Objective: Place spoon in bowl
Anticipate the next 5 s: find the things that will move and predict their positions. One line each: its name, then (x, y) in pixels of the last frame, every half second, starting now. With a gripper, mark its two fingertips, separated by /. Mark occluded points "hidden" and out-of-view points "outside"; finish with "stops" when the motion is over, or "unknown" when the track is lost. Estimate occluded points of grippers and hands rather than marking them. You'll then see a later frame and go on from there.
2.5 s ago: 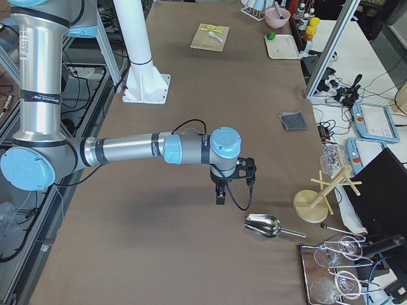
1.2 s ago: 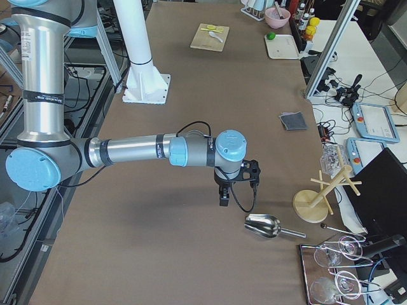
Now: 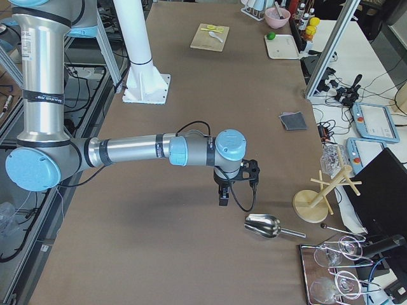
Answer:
light green bowl: hidden hidden hidden hidden (201, 148) (201, 148) (201, 148) (201, 148) (201, 147) (201, 146) (206, 134)
robot's left gripper: outside outside outside outside outside (247, 0)/(245, 5) stops
robot's right gripper: (222, 179)/(222, 201) (222, 179)/(222, 201) (226, 176)/(227, 198) (232, 162)/(235, 183) (235, 150)/(241, 169) (230, 137)/(235, 156) (219, 137)/(221, 154) (208, 140)/(208, 156) (200, 147)/(199, 163) (198, 151)/(198, 159) (200, 145)/(200, 146)

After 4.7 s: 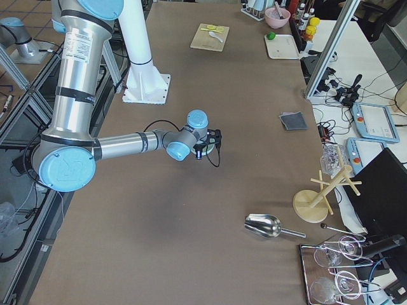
light green bowl: (202, 146) (210, 124) (218, 102) (225, 84) (226, 84) (227, 83) (228, 83) (228, 84) (228, 84) hidden hidden
robot's left gripper: (246, 3)/(244, 7) (246, 3)/(244, 7) (246, 3)/(244, 7) (245, 6)/(243, 11) (244, 10)/(241, 14) (242, 15)/(239, 19) (240, 18)/(236, 21) (233, 23)/(229, 26) (226, 28)/(220, 32) (222, 31)/(216, 35) (221, 36)/(214, 40)
robot's right gripper: (199, 152)/(199, 156) (204, 132)/(204, 133) (216, 104)/(216, 104) (223, 91)/(223, 92) (228, 88)/(228, 88) (226, 89)/(226, 90) (227, 89)/(226, 92) (232, 74)/(231, 86) (233, 82)/(233, 96) (236, 87)/(236, 102) (237, 91)/(237, 106)

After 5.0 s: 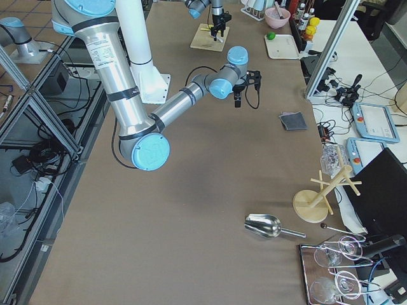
white spoon: (216, 36) (215, 36) (215, 36) (218, 40) (225, 47) (229, 57) (230, 69) (231, 80) hidden hidden hidden
robot's left gripper: (221, 36)/(214, 40) (219, 39)/(216, 41) (217, 39)/(216, 40) (222, 39)/(221, 40) (231, 47)/(231, 47) (237, 61)/(237, 61) (242, 75)/(241, 76) (240, 83)/(239, 83) (238, 81)/(238, 82) (246, 61)/(243, 65) (254, 27)/(249, 33)
robot's right gripper: (237, 91)/(237, 106) (237, 92)/(238, 107) (237, 92)/(238, 107) (238, 93)/(238, 108) (241, 100)/(241, 116) (245, 110)/(246, 125) (244, 119)/(244, 135) (243, 123)/(242, 140) (242, 122)/(241, 139) (236, 128)/(235, 145) (228, 143)/(227, 161)

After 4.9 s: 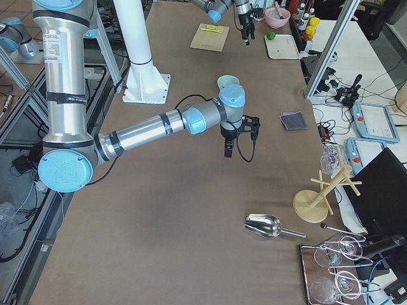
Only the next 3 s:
robot's left gripper: (252, 39)/(247, 45) (251, 8)/(247, 13) outside/(239, 3) outside outside stops
robot's right gripper: (231, 138)/(229, 156) (221, 159)/(221, 178) (208, 181)/(208, 203) (208, 182)/(208, 204) stops

